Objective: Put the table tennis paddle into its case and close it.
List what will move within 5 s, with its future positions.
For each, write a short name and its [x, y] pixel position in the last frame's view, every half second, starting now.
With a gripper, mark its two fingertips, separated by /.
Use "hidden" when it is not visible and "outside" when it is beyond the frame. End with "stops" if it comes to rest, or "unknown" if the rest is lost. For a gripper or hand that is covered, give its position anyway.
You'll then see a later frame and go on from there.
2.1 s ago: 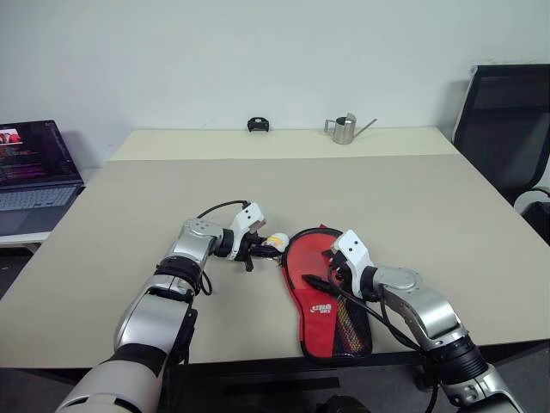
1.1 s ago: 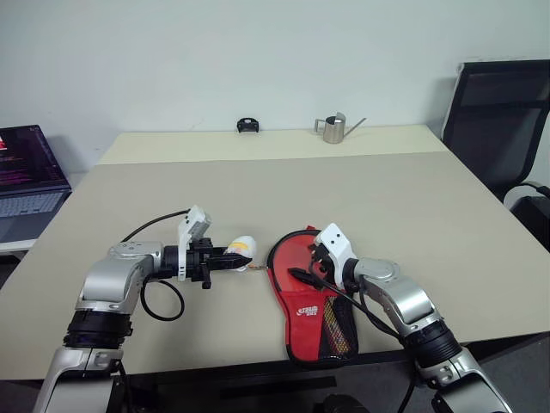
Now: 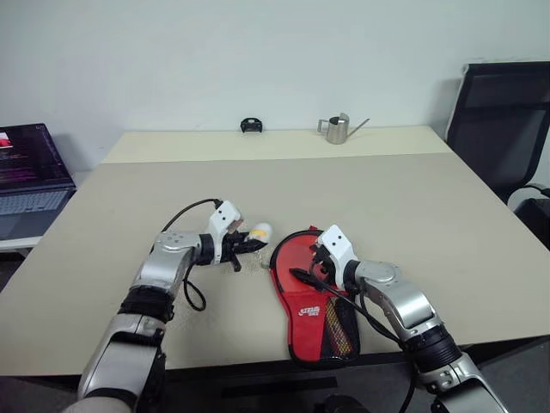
red table tennis paddle: [312, 281] [313, 281] [314, 281] [317, 281] [318, 281] [319, 281] [316, 281] [316, 280] [321, 280] stops
white plush zipper charm: [259, 237] [275, 224] [286, 214] [298, 205] [313, 208] [329, 213] [323, 215] [314, 214] [319, 214] stops
left gripper: [267, 244]/[261, 234] [282, 231]/[276, 222] [292, 221]/[285, 212] [303, 212]/[296, 205] [318, 216]/[312, 208] [335, 222]/[328, 213] [326, 223]/[315, 209] [309, 222]/[296, 206] [304, 247]/[294, 221] [328, 265]/[316, 233] [334, 273]/[324, 242]
right gripper: [289, 270]/[309, 247] [288, 271]/[309, 248] [288, 272]/[310, 249] [288, 273]/[312, 252] [288, 276]/[313, 253] [289, 278]/[313, 255] [286, 278]/[310, 256] [288, 276]/[311, 254] [297, 272]/[317, 251] [336, 250]/[355, 232] [337, 220]/[358, 206]

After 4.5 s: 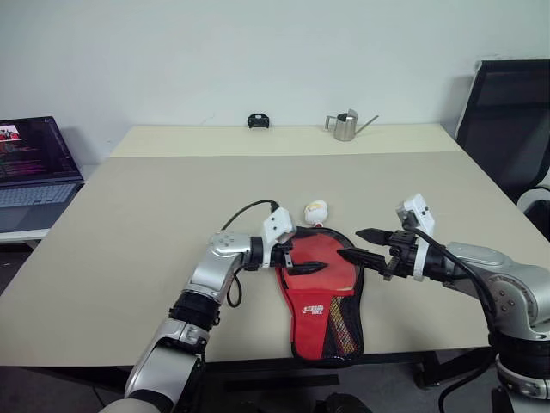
red and black paddle case: [322, 293] [326, 295] [329, 295] [329, 295] [329, 295] [329, 295] [333, 297] [337, 298] [345, 311] stops
red table tennis paddle: [321, 280] [324, 281] [327, 281] [327, 281] [327, 281] [327, 281] [332, 283] [335, 284] [345, 297] stops
white plush zipper charm: [316, 213] [320, 213] [323, 213] [323, 213] [336, 210] [365, 209] [387, 247] [396, 298] [403, 336] [398, 330] [402, 310]
left gripper: [328, 265]/[316, 233] [334, 273]/[324, 242] [338, 276]/[327, 245] [339, 278]/[327, 246] [339, 279]/[328, 247] [339, 280]/[328, 248] [343, 281]/[332, 248] [347, 283]/[336, 250] [355, 290]/[345, 256] stops
right gripper: [336, 250]/[355, 232] [337, 220]/[358, 206] [322, 204]/[344, 194] [309, 213]/[326, 196] [322, 216]/[331, 204] [354, 213]/[360, 205] [381, 250]/[389, 242] [393, 303]/[401, 290] [400, 343]/[408, 325] [391, 336]/[401, 315] [392, 324]/[404, 294]

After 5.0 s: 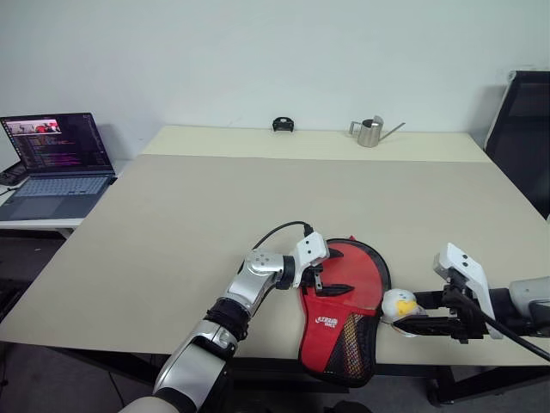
red and black paddle case: [345, 310] [341, 307] [331, 306] [333, 307] [326, 299] [316, 285] [316, 281] [320, 283] stops
red table tennis paddle: [345, 295] [341, 292] [331, 291] [332, 292] [325, 285] [314, 273] [314, 269] [319, 271] stops
white plush zipper charm: [402, 310] [400, 319] [391, 318] [393, 319] [391, 318] [385, 314] [385, 313] [390, 315] [392, 316] [391, 313] [390, 310]
left gripper: [355, 288]/[344, 255] [358, 284]/[347, 252] [312, 254]/[300, 225] [283, 246]/[269, 219] [280, 246]/[265, 220] [281, 248]/[266, 222] [293, 254]/[281, 225] [314, 262]/[305, 231] [331, 272]/[326, 239] [335, 277]/[330, 244] [339, 283]/[334, 250]
right gripper: [392, 324]/[404, 294] [380, 270]/[397, 250] [350, 252]/[368, 237] [337, 250]/[351, 238] [331, 239]/[335, 231] [320, 224]/[324, 219] [327, 228]/[334, 220] [343, 242]/[355, 228] [365, 264]/[380, 244] [374, 289]/[387, 267] [383, 314]/[395, 290]

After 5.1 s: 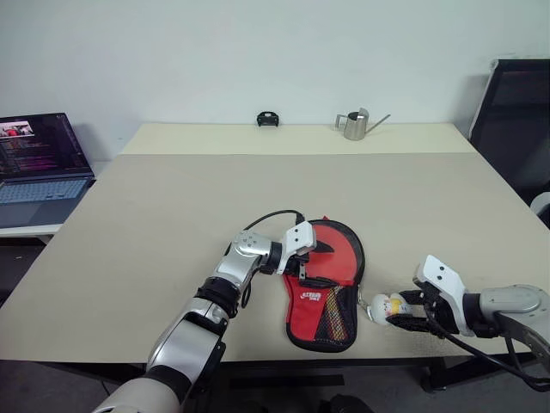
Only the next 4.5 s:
white plush zipper charm: [390, 310] [396, 310] [417, 317] [411, 340] [401, 353] [395, 389] [377, 406] [345, 375] [356, 386] [355, 386]
left gripper: [340, 284]/[335, 251] [341, 284]/[336, 251] [345, 284]/[340, 251] [349, 286]/[344, 252] [350, 288]/[346, 252] [350, 288]/[346, 253] [351, 289]/[346, 253] [351, 289]/[347, 253] [340, 289]/[337, 255] [284, 263]/[271, 233]
right gripper: [385, 319]/[396, 294] [394, 315]/[400, 302] [417, 324]/[423, 309] [412, 349]/[419, 331] [401, 361]/[408, 343] [397, 399]/[404, 380] [382, 411]/[388, 399] [379, 411]/[374, 386] [371, 319]/[379, 284] [369, 255]/[381, 231]

